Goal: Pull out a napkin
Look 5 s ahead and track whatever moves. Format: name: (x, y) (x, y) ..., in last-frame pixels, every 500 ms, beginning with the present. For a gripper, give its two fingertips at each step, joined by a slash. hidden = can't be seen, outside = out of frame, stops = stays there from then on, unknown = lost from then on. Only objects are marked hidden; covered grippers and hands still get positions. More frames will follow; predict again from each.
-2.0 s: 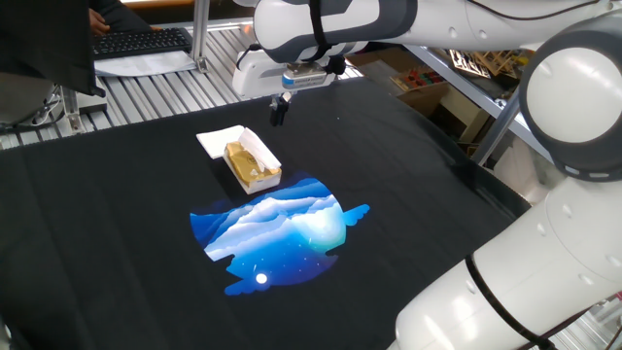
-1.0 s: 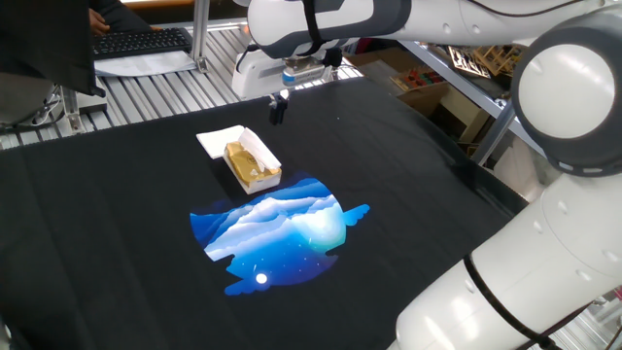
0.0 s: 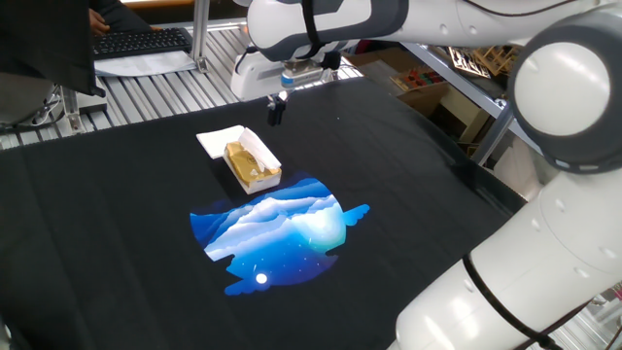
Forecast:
gripper: (274, 123)/(274, 123) (271, 117)/(271, 117) (265, 119)/(265, 119) (259, 133)/(259, 133) (267, 136)/(267, 136) stops

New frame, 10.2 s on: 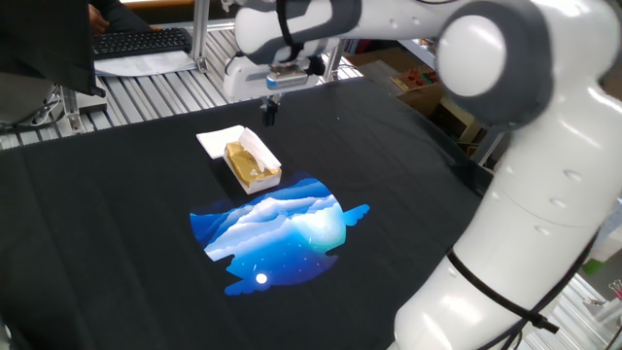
gripper: (269, 126)/(269, 126) (262, 127)/(262, 127) (260, 128)/(260, 128) (260, 128)/(260, 128) (260, 128)/(260, 128) (275, 125)/(243, 133) (271, 132)/(242, 139) (271, 135)/(242, 142) (272, 139)/(243, 146) stops

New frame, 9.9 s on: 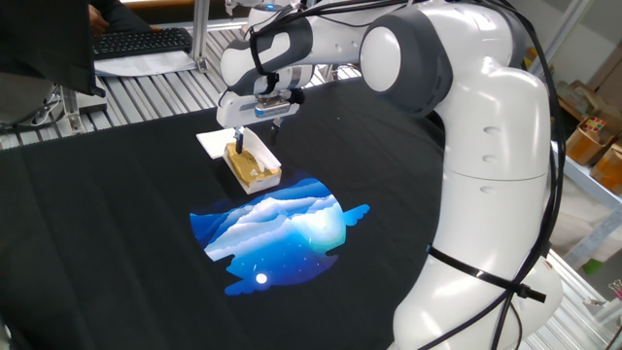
gripper: (269, 145)/(241, 153) (269, 145)/(241, 153) (269, 145)/(241, 153) (269, 145)/(241, 153) (269, 145)/(241, 153) (269, 145)/(241, 153) (255, 148)/(255, 148) (255, 146)/(255, 146) (256, 146)/(256, 146) (257, 142)/(257, 142) (259, 141)/(259, 141)

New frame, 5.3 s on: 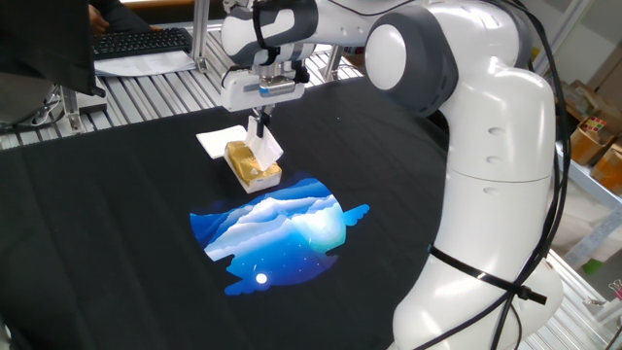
white napkin: (262, 144) (262, 142) (262, 141) (262, 139) (262, 137) (263, 136) (264, 133) (266, 129) (266, 126) (266, 122) (265, 119)
gripper: (262, 136)/(262, 136) (260, 134)/(260, 134) (259, 131)/(259, 131) (259, 131)/(259, 131) (259, 125)/(259, 125) (259, 122)/(259, 122) (260, 120)/(260, 120) (262, 113)/(262, 113) (261, 110)/(261, 110) (259, 104)/(259, 104) (261, 103)/(261, 103)

